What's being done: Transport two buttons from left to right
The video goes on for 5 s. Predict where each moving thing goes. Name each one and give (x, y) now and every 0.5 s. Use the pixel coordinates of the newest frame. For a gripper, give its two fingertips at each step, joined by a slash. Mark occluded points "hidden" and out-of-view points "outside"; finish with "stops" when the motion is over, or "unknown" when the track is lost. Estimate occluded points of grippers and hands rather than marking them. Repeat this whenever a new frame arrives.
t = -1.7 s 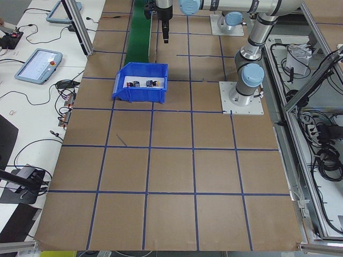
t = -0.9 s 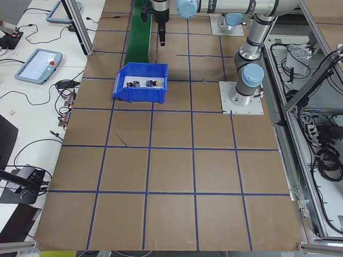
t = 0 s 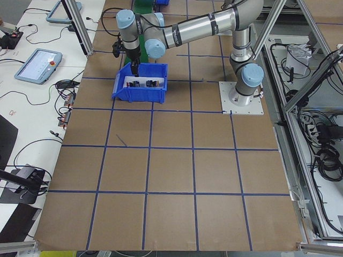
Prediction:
red-capped push button: (133, 84) (133, 84) (133, 84) (133, 84) (133, 84) (133, 84) (133, 84) (133, 83) (133, 83) (134, 81) (135, 77)
robot's left gripper: (137, 77)/(139, 65) (140, 86)/(141, 75) (134, 86)/(136, 75) (134, 86)/(135, 74) (132, 86)/(133, 75) (132, 88)/(132, 77) (133, 90)/(133, 79) (134, 91)/(133, 80) (135, 89)/(135, 82) (136, 84)/(136, 80) (138, 81)/(138, 77)

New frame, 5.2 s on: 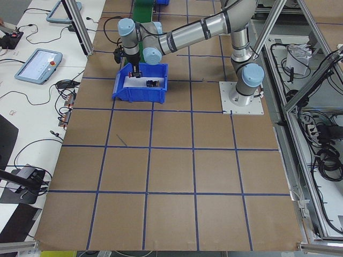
red-capped push button: (135, 74) (135, 66) (134, 57) (134, 53) (133, 55) (134, 55) (135, 56) (137, 56) (137, 55) stops
robot's left gripper: (138, 77)/(138, 73) (139, 64)/(139, 60) (138, 55)/(138, 52) (137, 57)/(137, 53) (135, 59)/(135, 55) (136, 60)/(136, 56) (138, 59)/(138, 56) (139, 60)/(139, 56) (138, 59)/(138, 50) (138, 53)/(138, 43) (137, 62)/(137, 51)

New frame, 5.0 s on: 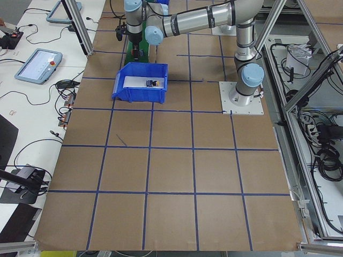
yellow-capped push button: (153, 84) (153, 84) (153, 84) (153, 84) (153, 84) (153, 84) (152, 83) (150, 78) (149, 66) (147, 58) (143, 54)
robot's left gripper: (137, 61)/(137, 50) (138, 73)/(138, 62) (141, 83)/(141, 72) (145, 88)/(145, 77) (149, 90)/(148, 79) (150, 90)/(150, 82) (148, 88)/(148, 83) (145, 84)/(145, 79) (145, 73)/(144, 68) (145, 57)/(144, 53) (141, 50)/(141, 45)

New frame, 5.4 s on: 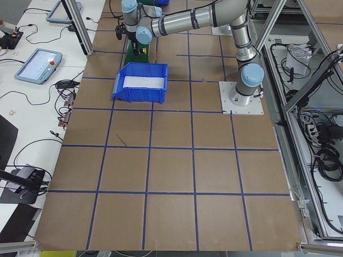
yellow-capped push button: (140, 51) (138, 54) (137, 57) (137, 58) (138, 59) (139, 58) (139, 57) (139, 56) (139, 55) stops
robot's left gripper: (136, 55)/(136, 51) (134, 58)/(134, 54) (133, 61)/(133, 57) (133, 63)/(134, 58) (134, 64)/(135, 59) (133, 59)/(134, 49) (141, 51)/(143, 41) (157, 46)/(157, 35) (160, 44)/(161, 33) stops
robot's right gripper: outside outside (151, 6)/outside (146, 15)/(147, 8) (144, 23)/(145, 16) (143, 28)/(145, 20) (142, 28)/(144, 21) (142, 29)/(143, 22) (142, 31)/(143, 24) (142, 30)/(143, 27) (144, 20)/(144, 17)

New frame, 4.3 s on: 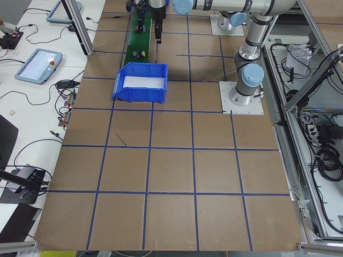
yellow-capped push button: (139, 54) (139, 53) (139, 52) (139, 51) (139, 49) (139, 48) (140, 47) (140, 46) (140, 45) stops
robot's right gripper: (142, 31)/(143, 25) (143, 28)/(143, 25) (147, 5)/(147, 2) outside outside outside outside outside outside outside outside

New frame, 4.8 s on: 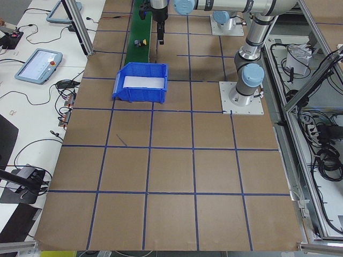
yellow-capped push button: (140, 43) (140, 42) (140, 40) (141, 39) (141, 38) (141, 37) (141, 35) (141, 34) (141, 33) stops
robot's right gripper: outside outside (151, 2)/outside (150, 4)/outside (149, 3)/outside (151, 2)/outside (154, 2)/outside (148, 9)/(150, 2) (144, 19)/(146, 11) (143, 25)/(145, 18) (142, 28)/(144, 21)

